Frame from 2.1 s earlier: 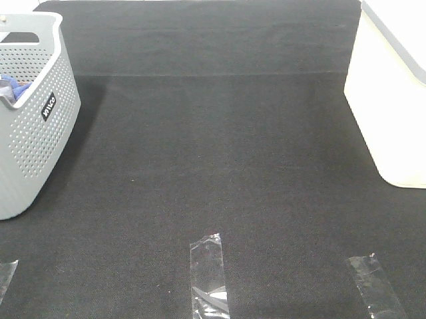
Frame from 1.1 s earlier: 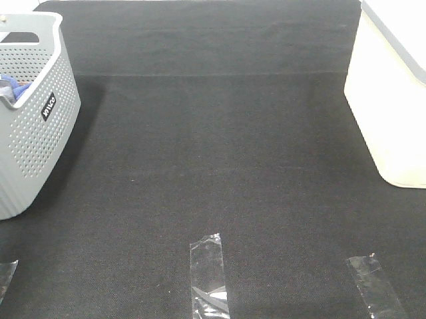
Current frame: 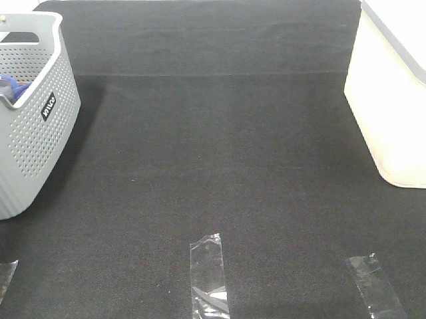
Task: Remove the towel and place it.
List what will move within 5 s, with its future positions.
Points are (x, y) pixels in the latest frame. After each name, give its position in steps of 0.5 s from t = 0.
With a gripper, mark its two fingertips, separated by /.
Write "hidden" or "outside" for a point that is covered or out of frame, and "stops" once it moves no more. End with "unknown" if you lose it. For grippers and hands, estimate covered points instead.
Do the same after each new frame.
gray towel: (5, 92) (5, 92) (5, 92) (5, 92) (5, 88) (9, 73) (20, 49) (76, 41) (146, 56) (171, 70) (176, 74)

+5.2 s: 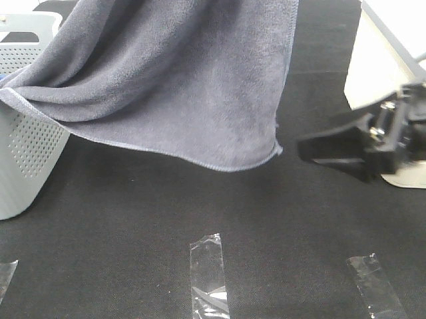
gray towel: (176, 74) (172, 74) (173, 75) (173, 75) (173, 75) (176, 76) (173, 85) (192, 80) (219, 75) (216, 69) (219, 65)
right gripper: (298, 148)/(329, 123) (271, 113)/(294, 94) (268, 141)/(279, 116) (266, 132)/(282, 110) (246, 153)/(274, 121) (251, 148)/(259, 141) (255, 138)/(259, 134) (317, 101)/(318, 95) outside outside outside

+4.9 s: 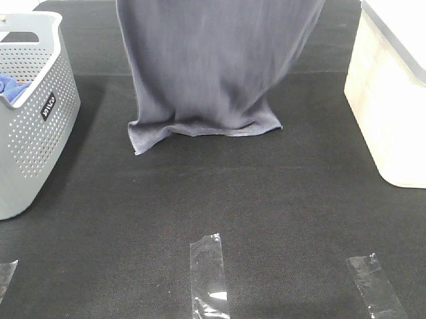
gray towel: (214, 61) (229, 72) (220, 61) (230, 47) (233, 57) (237, 68) (242, 106) (233, 160) (231, 187) (229, 213) (227, 229)
left gripper: outside outside outside outside outside (127, 35)/(132, 37) (116, 89)/(121, 90) (102, 203)/(109, 206) outside outside outside
right gripper: outside outside outside outside outside (333, 20)/(337, 21) (343, 94)/(348, 95) (376, 177)/(382, 179) outside outside outside

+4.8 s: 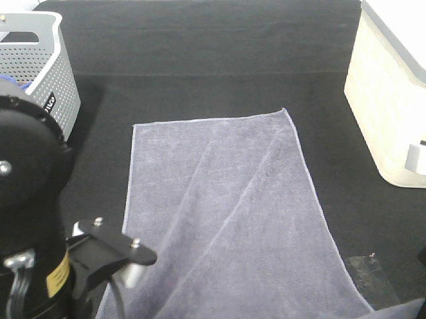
left gripper: outside outside outside (89, 112)/(127, 110) (109, 103)/(145, 102) (128, 96)/(161, 96) (130, 113)/(161, 109) (130, 121)/(161, 119) (129, 129)/(159, 128) (122, 119)/(157, 118) (121, 128)/(151, 128)
right gripper: outside outside outside (337, 99)/(379, 102) (306, 90)/(343, 92) (277, 84)/(309, 84) (275, 108)/(303, 106) (278, 115)/(296, 114) (284, 120)/(289, 120) stops

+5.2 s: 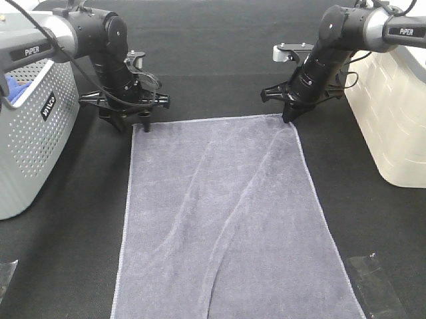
gray towel: (226, 227) (225, 227) (226, 217) (226, 207) (227, 201) (226, 208) (226, 212) stops
left gripper: (122, 131)/(147, 131) (137, 127)/(141, 127) (145, 108)/(149, 108) (153, 87)/(157, 87) (158, 73)/(162, 73) (157, 79)/(161, 78) (155, 75)/(162, 72) (140, 39)/(157, 37) outside outside outside
right gripper: (285, 121)/(288, 121) (285, 121)/(288, 121) (284, 97)/(288, 97) (283, 71)/(287, 71) (281, 56)/(285, 56) (276, 70)/(281, 70) (273, 70)/(281, 73) (281, 34)/(309, 32) outside outside outside

